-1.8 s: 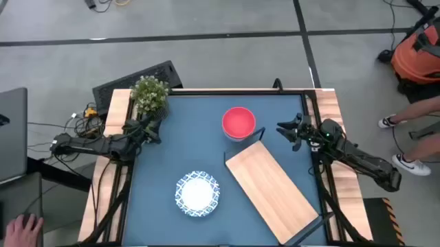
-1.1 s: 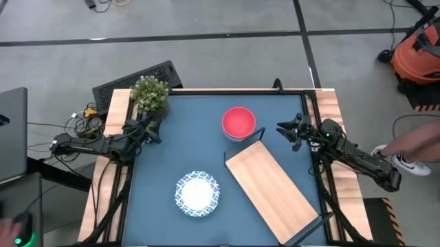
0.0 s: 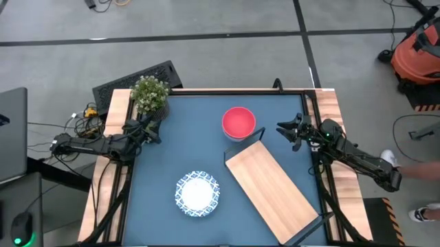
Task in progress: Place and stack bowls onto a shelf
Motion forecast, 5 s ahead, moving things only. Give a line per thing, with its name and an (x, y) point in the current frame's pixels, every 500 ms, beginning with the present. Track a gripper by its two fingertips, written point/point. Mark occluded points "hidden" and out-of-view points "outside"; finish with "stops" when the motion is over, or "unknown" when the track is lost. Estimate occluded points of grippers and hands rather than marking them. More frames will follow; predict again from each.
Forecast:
robot's left gripper: (154, 115)/(161, 120) (154, 115)/(161, 120) (154, 115)/(161, 120) (154, 115)/(161, 120) (157, 118)/(163, 121) (158, 118)/(163, 121) (162, 121)/(166, 124) (169, 130)/(167, 133) (161, 126)/(154, 128) (157, 118)/(150, 121) (165, 116)/(158, 118)

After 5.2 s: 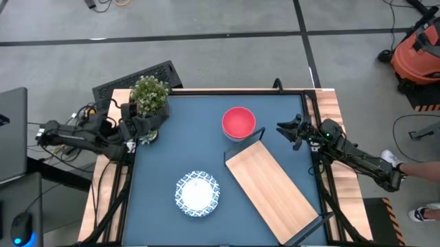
robot's left gripper: (169, 116)/(162, 119) (177, 119)/(170, 122) (171, 114)/(164, 117) (172, 114)/(164, 117) (172, 109)/(164, 114) (183, 115)/(185, 119) (188, 116)/(192, 121) (187, 120)/(191, 124) (185, 119)/(191, 124) stops
robot's right gripper: (277, 129)/(277, 125) (277, 128)/(277, 126) (279, 124)/(278, 124) (277, 128)/(277, 128) (305, 107)/(301, 104) (289, 97)/(290, 95) (268, 96)/(271, 95) (263, 99)/(266, 97) (258, 98)/(261, 97) (250, 113)/(254, 109) (249, 114)/(255, 109)

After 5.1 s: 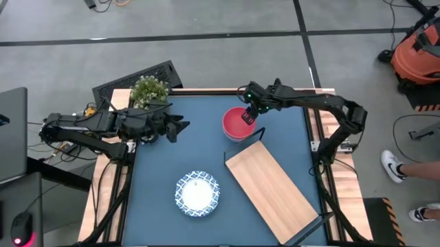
red bowl: (239, 123) (241, 125) (241, 119) (256, 107) (276, 130) (281, 160) (268, 169) (261, 181) (277, 201) (285, 209) (286, 209)
robot's left gripper: (185, 117)/(190, 122) (184, 115)/(190, 120) (183, 114)/(189, 119) (183, 115)/(189, 120) (182, 118)/(188, 123) (183, 123)/(189, 128) (189, 129)/(192, 135) (204, 140)/(204, 147) (208, 147)/(207, 155) stops
robot's right gripper: (248, 113)/(254, 108) (250, 114)/(251, 113) (248, 107)/(248, 106) (260, 92)/(260, 91) (284, 117)/(284, 116) (292, 150)/(292, 150) (277, 154)/(278, 154) (268, 160)/(268, 159) (293, 187)/(294, 187) (302, 198)/(302, 198) (299, 197)/(303, 195)

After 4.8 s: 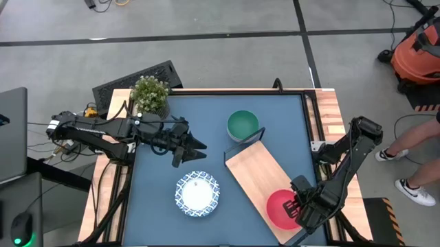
green bowl: (243, 126) (243, 126) (243, 126) (243, 126) (243, 126) (243, 126) (243, 126) (241, 124) (235, 119) (238, 113) (235, 95)
robot's left gripper: (207, 148)/(206, 156) (208, 142)/(208, 149) (207, 118)/(211, 125) (219, 123)/(220, 133) (226, 123)/(225, 134) (232, 127)/(229, 137) (231, 127)/(227, 136) (230, 128)/(228, 133) (229, 131)/(228, 132) (231, 127)/(231, 127) (230, 113)/(230, 113)
robot's right gripper: (300, 198)/(301, 198) (297, 197)/(304, 193) (295, 190)/(302, 186) (295, 189)/(301, 185) (294, 188)/(301, 185) (294, 188)/(301, 185) (294, 187)/(300, 183) (294, 187)/(300, 183) (294, 187)/(300, 183) stops

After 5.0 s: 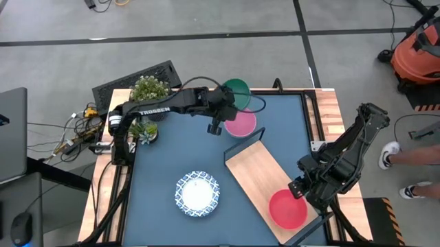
green bowl: (235, 95) (242, 129) (249, 164) (256, 170) (257, 162) (253, 158) stops
robot's left gripper: (230, 113)/(230, 113) (232, 146)/(232, 146) (235, 183)/(235, 183) (248, 187)/(248, 187) (247, 176)/(247, 176) (242, 172)/(242, 172) (243, 169)/(242, 171) (249, 167)/(245, 175) (262, 203)/(254, 208) (270, 206)/(262, 211) (269, 201)/(263, 206)
robot's right gripper: (296, 184)/(302, 180) (298, 179)/(305, 176) (304, 172)/(311, 169) (306, 166)/(311, 162) (305, 164)/(310, 160) (305, 164)/(310, 160) (305, 164)/(310, 160) (303, 167)/(309, 162) (305, 166)/(309, 161) (306, 168)/(310, 162) (299, 185)/(301, 177)

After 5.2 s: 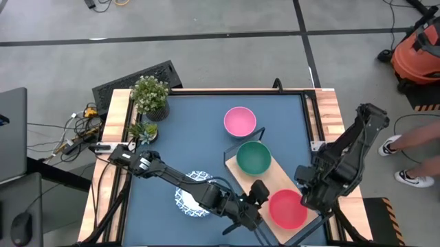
red bowl: (288, 209) (288, 209) (287, 210) (284, 215) (283, 216) (281, 218) (280, 219) (280, 220) (281, 217) (286, 206) (289, 200)
robot's left gripper: (268, 199)/(262, 206) (267, 200)/(262, 207) (266, 199)/(261, 207) (266, 197)/(262, 205) (266, 196)/(262, 204) (267, 193)/(263, 202) (267, 193)/(263, 202) (267, 193)/(263, 201) (267, 193)/(263, 201) (267, 194)/(263, 202) (264, 190)/(260, 200)
robot's right gripper: (301, 189)/(303, 180) (299, 192)/(302, 184) (298, 195)/(301, 187) (299, 195)/(302, 188) (295, 201)/(298, 193) (297, 200)/(300, 192) (295, 204)/(297, 197) (294, 207)/(296, 200) (292, 209)/(294, 201) (289, 199)/(290, 198) (301, 170)/(302, 170)

